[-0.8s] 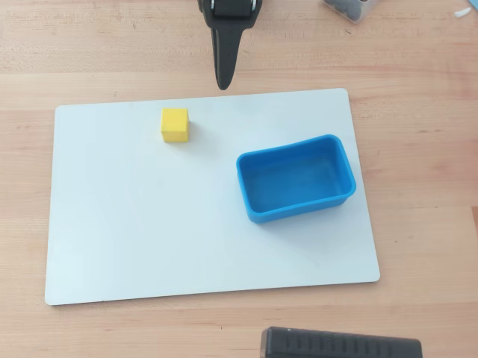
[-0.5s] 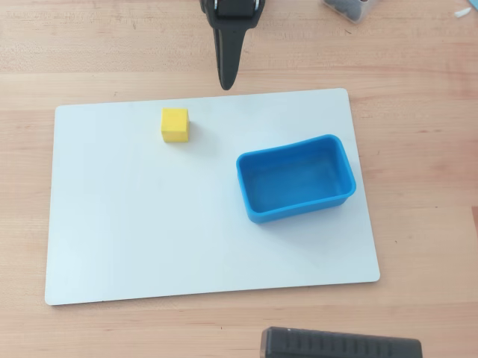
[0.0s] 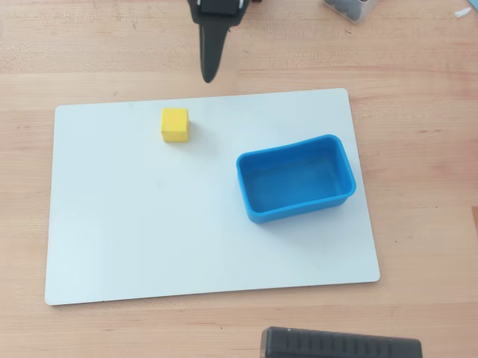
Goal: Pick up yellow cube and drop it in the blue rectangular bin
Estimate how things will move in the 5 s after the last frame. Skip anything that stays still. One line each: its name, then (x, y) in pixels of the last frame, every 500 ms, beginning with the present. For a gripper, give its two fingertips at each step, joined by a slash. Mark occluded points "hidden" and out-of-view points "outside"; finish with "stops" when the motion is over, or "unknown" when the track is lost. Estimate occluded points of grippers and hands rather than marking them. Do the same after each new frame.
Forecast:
yellow cube: (175, 125) (175, 125) (175, 125) (175, 125) (175, 125) (175, 125) (175, 123) (177, 117) (212, 105) (248, 111) (270, 131)
gripper: (209, 84)/(209, 84) (176, 72)/(176, 72) (167, 92)/(167, 92) (173, 108)/(173, 108) (174, 110)/(174, 137) (170, 110)/(168, 138) (174, 113)/(173, 138) (173, 117)/(172, 130) (203, 95)/(203, 108) (267, 109)/(272, 121) (287, 140)/(294, 151)

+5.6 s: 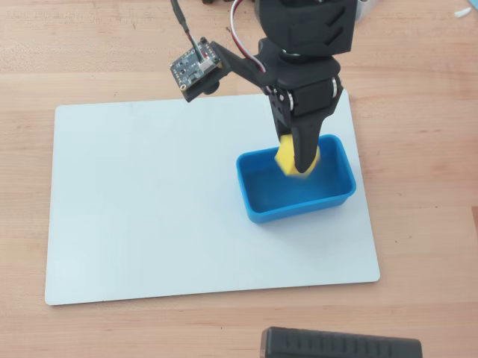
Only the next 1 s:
yellow cube: (297, 155) (308, 176) (311, 181)
gripper: (293, 152)/(301, 164) (295, 140)/(304, 154) (231, 92)/(231, 92)

